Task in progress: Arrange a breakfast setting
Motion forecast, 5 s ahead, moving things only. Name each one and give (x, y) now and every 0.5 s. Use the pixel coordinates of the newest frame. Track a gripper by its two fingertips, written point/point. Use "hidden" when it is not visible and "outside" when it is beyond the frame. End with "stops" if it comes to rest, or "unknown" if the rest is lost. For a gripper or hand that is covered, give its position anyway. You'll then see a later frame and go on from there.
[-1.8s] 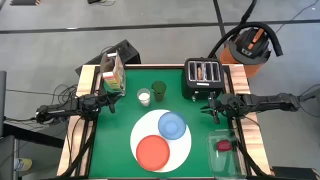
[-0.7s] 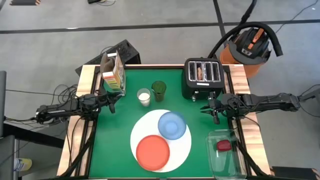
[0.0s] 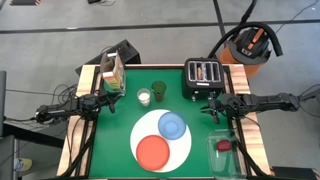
robot's left gripper: (120, 94)/(122, 96) (121, 94)/(122, 96) (122, 96)/(123, 98) (121, 96)/(123, 98) (121, 96)/(124, 101) (120, 97)/(123, 103) (112, 90)/(117, 96) (108, 91)/(118, 95) (109, 89)/(121, 92) stops

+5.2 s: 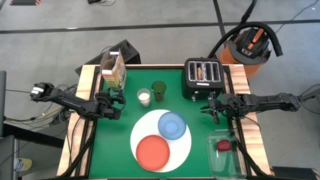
open cereal box: (114, 72) (114, 71) (114, 70) (115, 68) (115, 66) stops
robot's left gripper: (109, 87)/(121, 89) (109, 87)/(120, 88) (111, 85)/(122, 87) (112, 82)/(123, 82) (112, 81)/(124, 82) (111, 81)/(123, 83) (110, 83)/(123, 85) (108, 81)/(120, 82) (109, 78)/(121, 79) (110, 78)/(122, 78) (114, 73)/(126, 74)

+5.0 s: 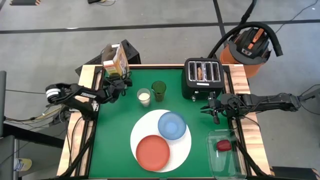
open cereal box: (115, 64) (115, 63) (115, 61) (116, 59) (116, 59) (117, 60) (119, 60) (120, 60) (116, 58) (115, 59) (118, 66)
robot's left gripper: (114, 73)/(126, 74) (114, 73)/(126, 74) (115, 73)/(126, 73) (116, 73)/(126, 73) (117, 73)/(125, 73) (118, 73)/(126, 74) (119, 73)/(126, 74) (120, 73)/(127, 74) (117, 72)/(124, 74) (115, 71)/(122, 74) (115, 74)/(120, 80)

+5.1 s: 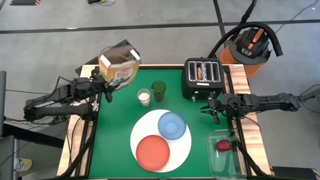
open cereal box: (119, 69) (123, 79) (127, 90) (132, 99) (136, 105) (139, 110) (143, 113) stops
robot's left gripper: (115, 77)/(119, 84) (113, 89)/(114, 97) (117, 96)/(116, 105) (120, 105)/(118, 113) (119, 105)/(118, 113) (125, 107)/(123, 116) (129, 107)/(127, 116) (131, 107)/(129, 115) (132, 102)/(130, 111) (132, 106)/(130, 114) (134, 101)/(131, 109)

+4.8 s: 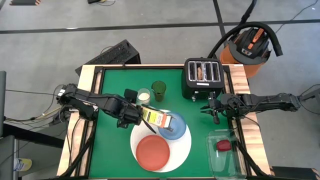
open cereal box: (145, 113) (145, 114) (146, 114) (146, 113) (146, 111) (147, 109) (149, 108) (151, 106) stops
robot's left gripper: (133, 102)/(131, 110) (135, 100)/(131, 108) (135, 98)/(131, 106) (136, 97)/(131, 104) (137, 95)/(132, 101) (139, 94)/(134, 100) (143, 93)/(137, 98) (143, 91)/(138, 97) (141, 89)/(136, 95) stops

